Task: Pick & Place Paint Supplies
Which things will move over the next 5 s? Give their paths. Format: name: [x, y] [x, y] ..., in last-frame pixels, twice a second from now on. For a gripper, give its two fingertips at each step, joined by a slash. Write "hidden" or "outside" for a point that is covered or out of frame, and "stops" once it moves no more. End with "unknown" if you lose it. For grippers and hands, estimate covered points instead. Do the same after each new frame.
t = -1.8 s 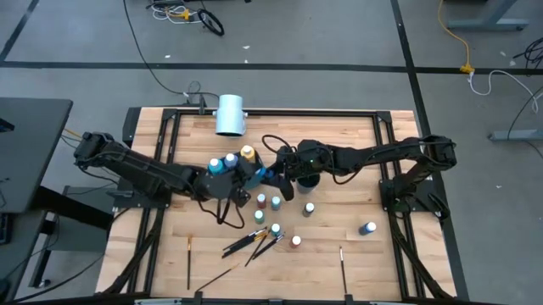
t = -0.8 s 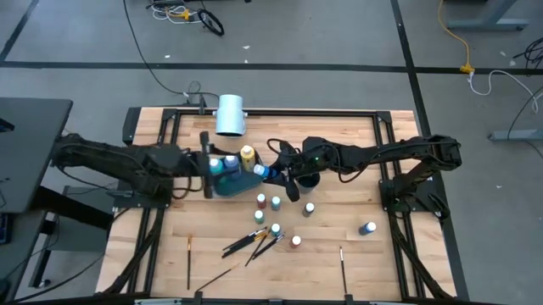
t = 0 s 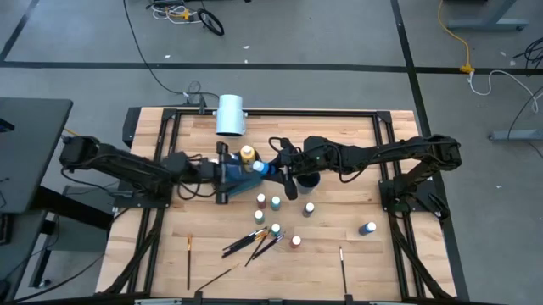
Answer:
small blue paint bottle: [264, 168] [264, 175] [260, 176] [257, 178] [242, 176] [226, 182] [216, 180] stops
robot's left gripper: [251, 164]/[251, 179] [261, 163]/[261, 178] [261, 168]/[261, 177] [259, 171]/[260, 178] [244, 172]/[246, 179] [227, 176]/[229, 183] [217, 175]/[221, 182] [217, 174]/[221, 181] [217, 173]/[221, 180] [216, 172]/[222, 181] [224, 172]/[229, 182]

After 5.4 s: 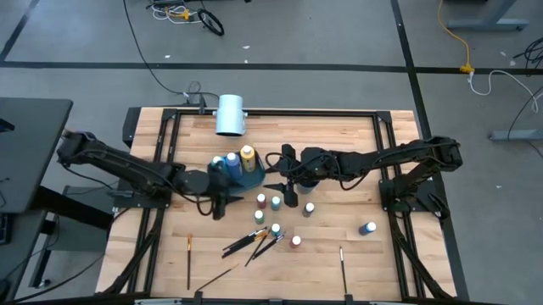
small green paint bottle: [259, 217] [259, 217] [259, 217] [258, 217] [252, 212] [233, 191] [233, 184] [232, 182] stops
robot's left gripper: [244, 188]/[245, 198] [259, 206]/[258, 217] [263, 211]/[261, 222] [263, 212]/[261, 221] [257, 213]/[256, 220] [235, 184]/[238, 191] [234, 176]/[238, 182] [233, 175]/[237, 181] [232, 173]/[238, 182] [237, 167]/[243, 176] [239, 163]/[244, 173]
robot's right gripper: [264, 186]/[264, 172] [264, 186]/[264, 172] [266, 187]/[266, 174] [267, 188]/[267, 175] [267, 188]/[267, 175] [266, 188]/[267, 175] [266, 188]/[267, 175] [267, 188]/[267, 175] [267, 188]/[267, 175] [266, 192]/[266, 179] [265, 202]/[263, 190]

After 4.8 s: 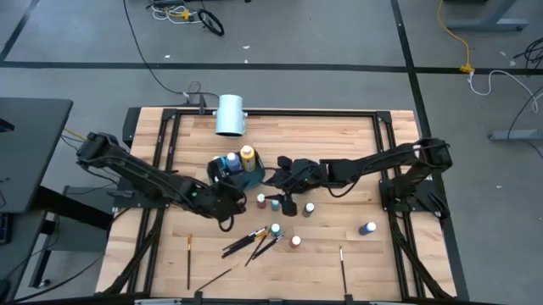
small maroon paint bottle: [261, 201] [261, 201] [261, 201] [261, 201] [252, 197] [251, 177] [252, 167] stops
robot's left gripper: [245, 170]/[250, 180] [226, 159]/[232, 169] stops
robot's right gripper: [265, 198]/[264, 185] [262, 203]/[260, 190] [260, 203]/[259, 191] [261, 200]/[260, 193] [255, 197]/[254, 191] [244, 174]/[245, 167] [256, 161]/[259, 155] [254, 162]/[257, 153] [261, 170]/[263, 160] [269, 201]/[268, 191] [272, 203]/[271, 194]

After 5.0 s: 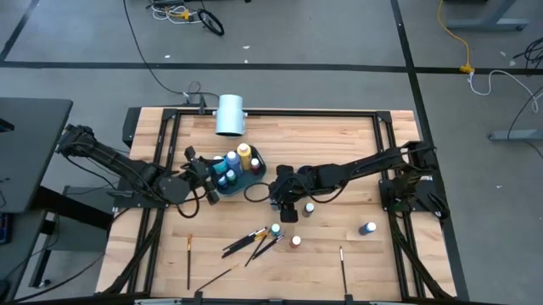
small teal paint bottle: [276, 203] [276, 203] [262, 194] [254, 173] [250, 171] stops
robot's right gripper: [272, 203]/[271, 194] [275, 203]/[275, 194] [249, 192]/[249, 185] [251, 167]/[254, 161] [251, 170]/[254, 164] [244, 165]/[247, 156] [249, 186]/[249, 176] [265, 230]/[261, 220] [275, 233]/[271, 223] stops

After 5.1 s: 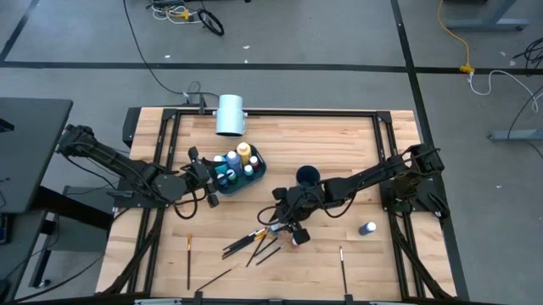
small teal paint bottle: [275, 230] [275, 230] [274, 228] [273, 226] [266, 211] [258, 170] stops
robot's right gripper: [274, 232]/[270, 222] [276, 232]/[272, 223] [273, 233]/[269, 223] [271, 230]/[268, 221] [260, 216]/[258, 208] [254, 170]/[255, 163] [256, 171]/[258, 164] [256, 168]/[258, 160] [255, 169]/[256, 161] [269, 217]/[264, 208] [297, 253]/[288, 245]

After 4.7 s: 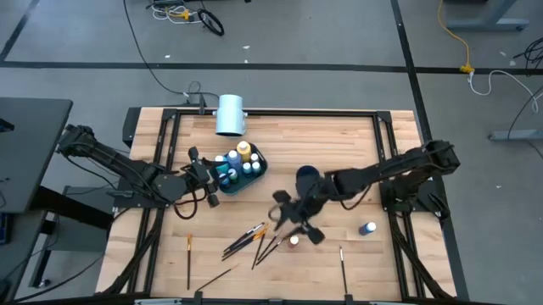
small red paint bottle: [293, 241] [293, 241] [292, 241] [292, 241] [279, 232] [263, 214] [250, 177] stops
robot's right gripper: [283, 241]/[276, 233] [294, 247]/[287, 239] [296, 246]/[288, 238] [295, 246]/[288, 239] [292, 242]/[287, 237] [264, 201]/[263, 192] [248, 177]/[249, 170] [244, 176]/[246, 169] [245, 176]/[247, 167] [244, 175]/[246, 167] [267, 186]/[268, 177]

